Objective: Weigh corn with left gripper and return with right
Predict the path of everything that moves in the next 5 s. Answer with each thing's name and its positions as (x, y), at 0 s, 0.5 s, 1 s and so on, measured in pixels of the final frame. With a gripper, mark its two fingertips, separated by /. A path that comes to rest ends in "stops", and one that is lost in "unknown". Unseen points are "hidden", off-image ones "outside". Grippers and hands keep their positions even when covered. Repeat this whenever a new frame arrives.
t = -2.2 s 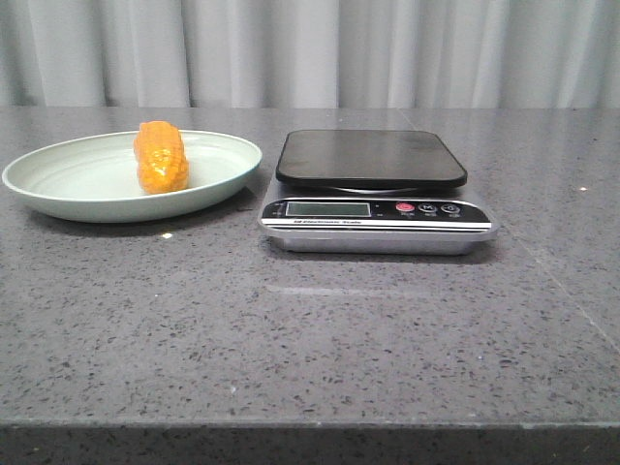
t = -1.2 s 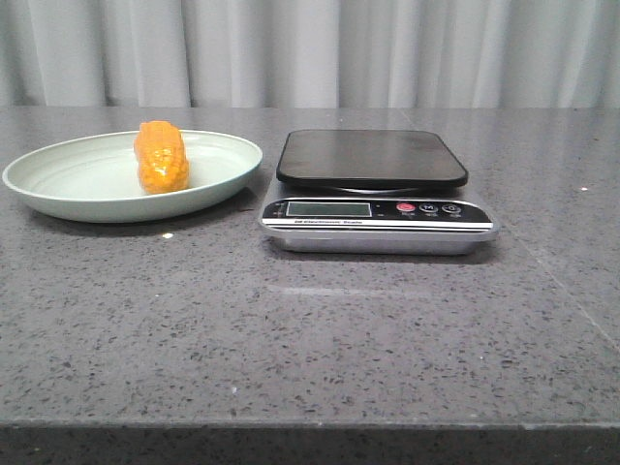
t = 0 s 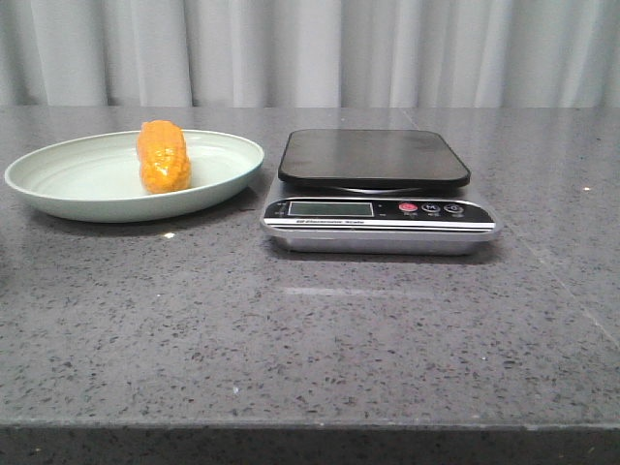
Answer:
orange corn cob: (162, 157) (162, 157) (162, 157) (162, 157) (196, 128) (294, 60) (355, 116) (346, 127) (351, 127) stops
left gripper: outside outside (115, 119)/(198, 113) (121, 171)/(208, 164) (171, 151)/(235, 145) (270, 84)/(334, 75) (326, 138)/(396, 133) (309, 132)/(396, 127) (285, 39)/(355, 36) outside outside

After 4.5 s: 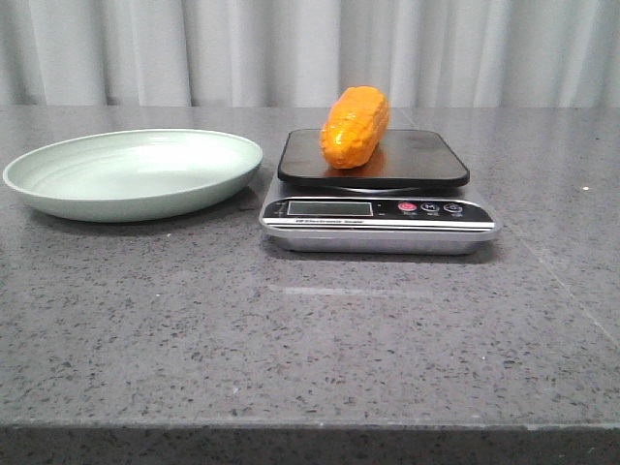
orange corn cob: (355, 128) (355, 128) (355, 128) (355, 128) (355, 128) (355, 128) (355, 128) (355, 128) (362, 126) (289, 136) (191, 148)
right gripper: outside outside outside outside outside outside outside (309, 84)/(404, 100) (324, 133)/(397, 140) (250, 149)/(321, 155) (147, 149)/(224, 156)

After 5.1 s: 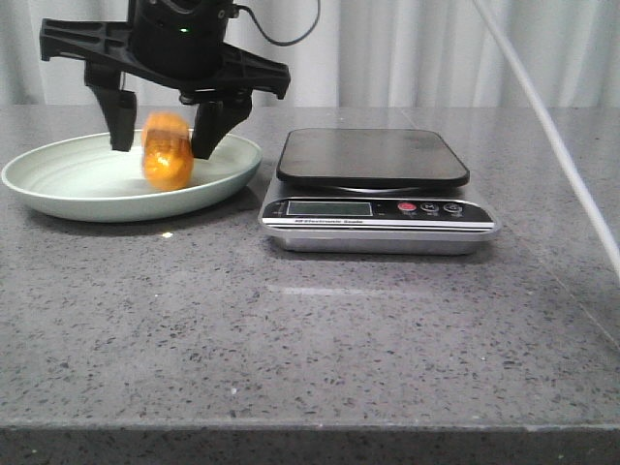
right gripper: (121, 149)/(201, 157) (119, 136)/(202, 145) outside outside outside outside outside outside outside outside outside

